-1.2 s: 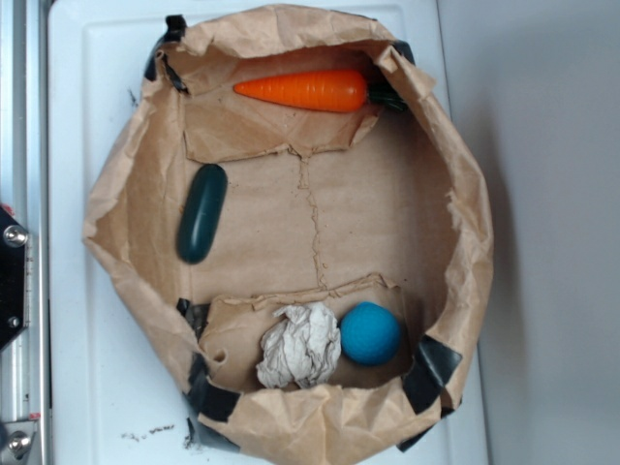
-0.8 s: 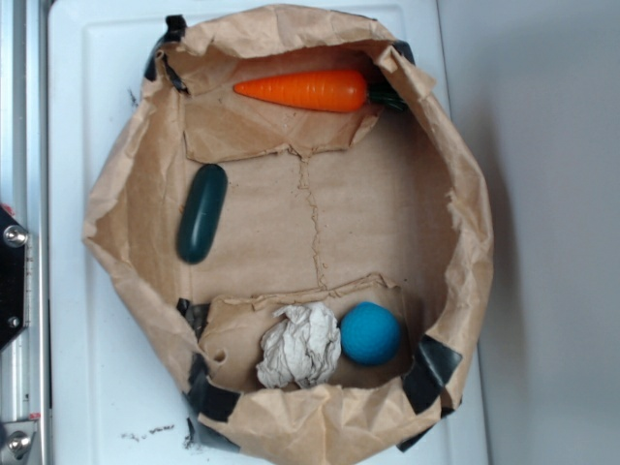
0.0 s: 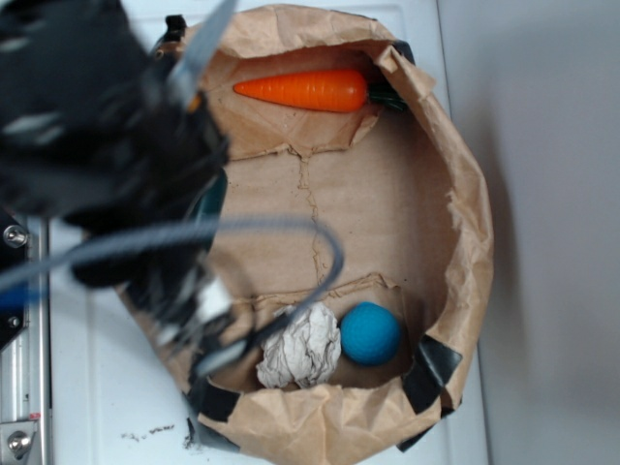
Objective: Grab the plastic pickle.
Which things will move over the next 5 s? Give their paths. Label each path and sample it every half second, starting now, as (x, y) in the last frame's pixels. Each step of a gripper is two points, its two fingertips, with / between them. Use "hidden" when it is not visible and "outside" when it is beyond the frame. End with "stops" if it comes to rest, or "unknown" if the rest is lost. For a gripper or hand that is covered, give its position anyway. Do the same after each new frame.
robot gripper: (112, 260)/(165, 223) (160, 198)/(217, 158) (170, 186)/(228, 145) (213, 171)/(273, 130) (240, 170)/(303, 131) (202, 201)/(268, 167) (185, 208)/(250, 181) (177, 210)/(241, 189) (176, 213)/(233, 199) (185, 218)/(230, 209) (190, 219)/(230, 212)

